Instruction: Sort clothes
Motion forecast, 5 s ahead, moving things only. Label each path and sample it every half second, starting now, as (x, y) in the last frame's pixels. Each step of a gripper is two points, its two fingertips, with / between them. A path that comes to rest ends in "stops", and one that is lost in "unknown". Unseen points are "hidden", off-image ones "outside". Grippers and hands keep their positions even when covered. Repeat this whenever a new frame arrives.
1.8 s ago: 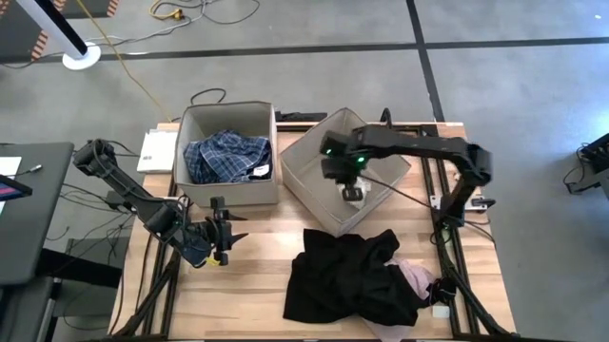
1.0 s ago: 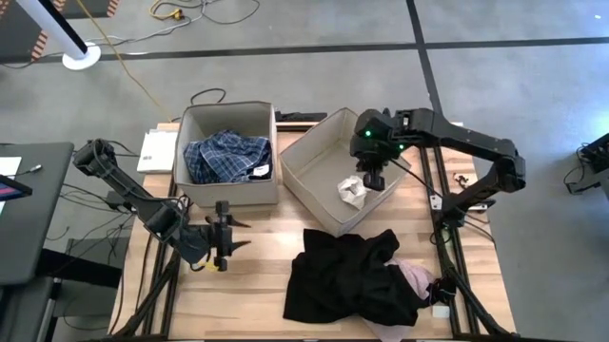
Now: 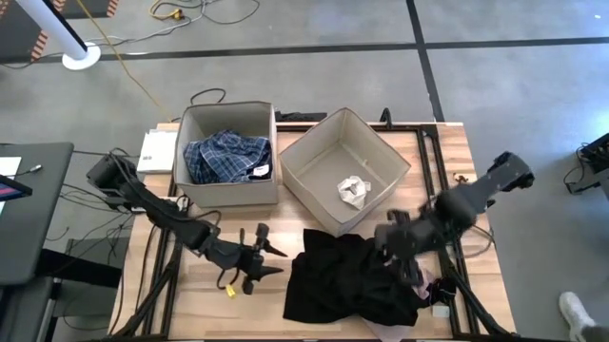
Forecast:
black garment: (348, 278) (348, 278) (343, 276) (335, 273) (323, 272) (303, 272) (289, 267) (288, 243) (269, 207) (249, 171) (234, 142)
robot's left gripper: (287, 257)/(284, 270) (299, 258)/(295, 270) (300, 259)/(295, 272) (297, 264)/(292, 277) (300, 266)/(295, 279) (298, 261)/(288, 284) (299, 262)/(283, 292) (307, 251)/(297, 276) (300, 253)/(300, 254) (263, 179)/(263, 179) (217, 95)/(217, 95)
robot's right gripper: (387, 271)/(384, 252) (379, 312)/(377, 291) (364, 298)/(365, 280) (355, 287)/(355, 285) (327, 280)/(327, 280) (304, 257)/(304, 256) (281, 241)/(281, 241) (268, 253)/(268, 252) (282, 270)/(280, 264) (297, 253)/(297, 238) (300, 253)/(301, 235)

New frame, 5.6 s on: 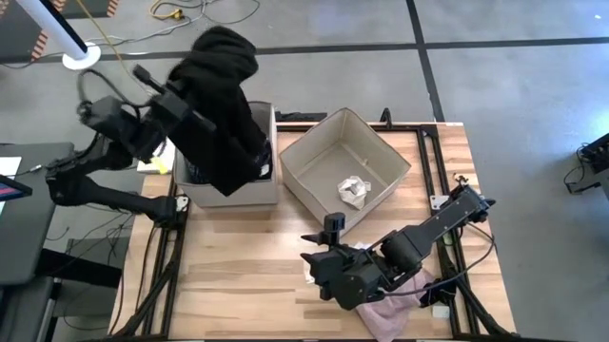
black garment: (218, 112) (239, 145) (237, 156) stops
robot's left gripper: (206, 69)/(206, 69) (238, 114)/(238, 114) (239, 151)/(239, 151) (240, 162)/(240, 163) (229, 140)/(233, 148) (211, 132)/(216, 143) (213, 163)/(211, 175) (230, 182)/(225, 194) (250, 218)/(243, 229) (265, 261)/(255, 271) (267, 279)/(258, 290)
robot's right gripper: (302, 255)/(303, 238) (308, 264)/(309, 246) (311, 270)/(312, 252) (311, 269)/(312, 251) (311, 269)/(312, 251) (320, 271)/(321, 253) (350, 288)/(351, 271) (375, 296)/(378, 280) (381, 291)/(384, 277) (381, 285)/(385, 273) (379, 282)/(379, 281)

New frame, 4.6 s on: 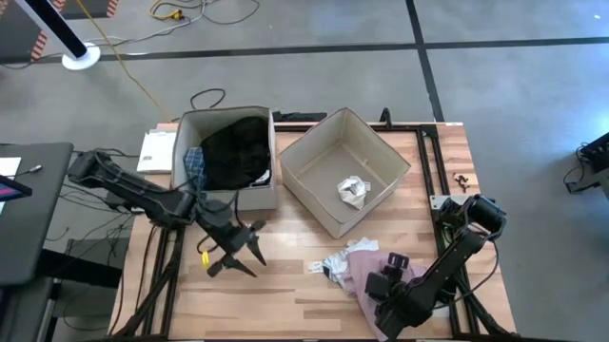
pink garment: (384, 289) (381, 289) (371, 288) (357, 282) (341, 264) (331, 217) (335, 162) (344, 152) (351, 169) (352, 179) (352, 184)
robot's left gripper: (265, 266)/(256, 277) (268, 280)/(259, 291) (276, 288)/(267, 299) (283, 293)/(274, 303) stops
robot's right gripper: (380, 284)/(383, 273) (378, 282)/(379, 282) (368, 278)/(368, 278) (359, 272)/(359, 272) (346, 259)/(346, 259) (333, 214)/(333, 214) (346, 134)/(346, 134) (345, 135)/(345, 135) (353, 150)/(353, 150) (349, 161)/(349, 161) (350, 174)/(350, 174)

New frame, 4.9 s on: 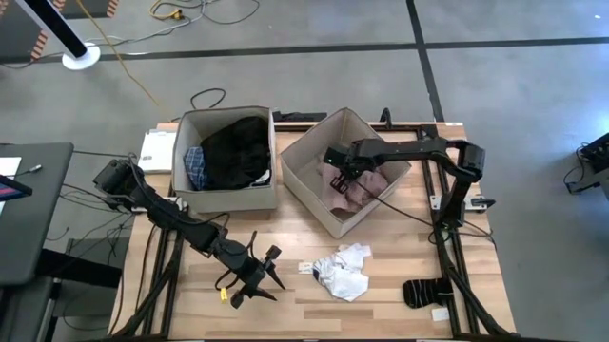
pink garment: (352, 184) (349, 183) (341, 179) (292, 155) (247, 145) (234, 146) (239, 164) (238, 168) (235, 169) (240, 170) (237, 160)
robot's left gripper: (284, 291)/(276, 301) (284, 291)/(276, 301) (285, 283)/(279, 293) (284, 280)/(278, 290) (280, 286)/(274, 296) (276, 291)/(269, 302) (273, 294)/(266, 304) (256, 246)/(254, 257) (228, 176)/(236, 197) (226, 160)/(236, 183) (227, 161)/(228, 164)
robot's right gripper: (350, 173)/(350, 173) (349, 175)/(349, 174) (339, 167)/(339, 167) (303, 134)/(303, 134) (250, 127)/(250, 127) (236, 129)/(236, 129) (242, 153)/(242, 153) (245, 160)/(245, 160) (237, 164)/(237, 163) (237, 170)/(237, 169) (238, 171)/(238, 170)

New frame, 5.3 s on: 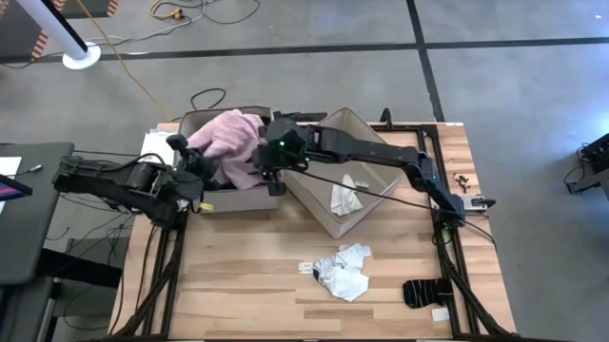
pink garment: (231, 148) (238, 155) (243, 161) (245, 160) (239, 160) stops
robot's left gripper: (214, 143)/(215, 144) (213, 152)/(214, 154) (223, 162)/(224, 164) (228, 165)/(230, 174) (213, 142)/(218, 156) (236, 183)/(233, 198) (276, 248)/(267, 263) (308, 285)/(300, 298) (326, 275)/(322, 288) (330, 273)/(328, 278) (328, 284)/(328, 284)
robot's right gripper: (249, 175)/(247, 164) (278, 201)/(273, 180) (325, 261)/(317, 240) (351, 297)/(345, 274) (362, 310)/(360, 288) (363, 311)/(363, 291) (365, 312)/(367, 292) (369, 313)/(372, 294) (369, 313)/(372, 294) (369, 311)/(372, 292) (362, 305)/(365, 287)

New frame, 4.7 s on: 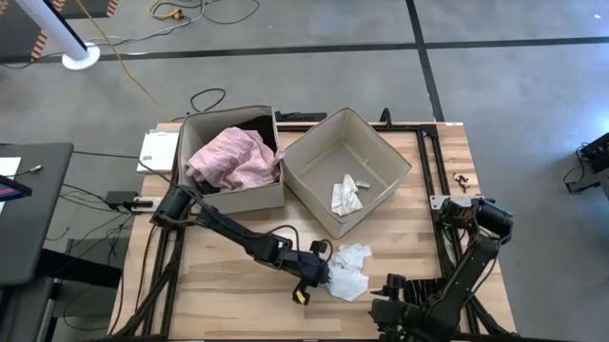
white sock with tag: (344, 279) (333, 275) (303, 251) (304, 253) (294, 257) (295, 254) (307, 231) (323, 195) (335, 174) (340, 171) (337, 186)
robot's left gripper: (329, 281)/(329, 281) (324, 277)/(324, 277) (306, 251)/(306, 251) (298, 255)/(298, 255) (293, 266)/(293, 267) (290, 264)/(290, 264) (277, 240)/(273, 252) (274, 247)/(269, 261) (282, 262)/(276, 275) (292, 280)/(286, 292) (310, 287)/(304, 298)
robot's right gripper: (368, 310)/(371, 291) (355, 300)/(360, 282) (331, 283)/(337, 265) (304, 268)/(310, 250) (287, 258)/(291, 247) (284, 250)/(284, 250) (304, 223)/(304, 223) (326, 175)/(326, 175) (343, 152)/(343, 152) (345, 152)/(345, 152) (345, 163)/(345, 163)

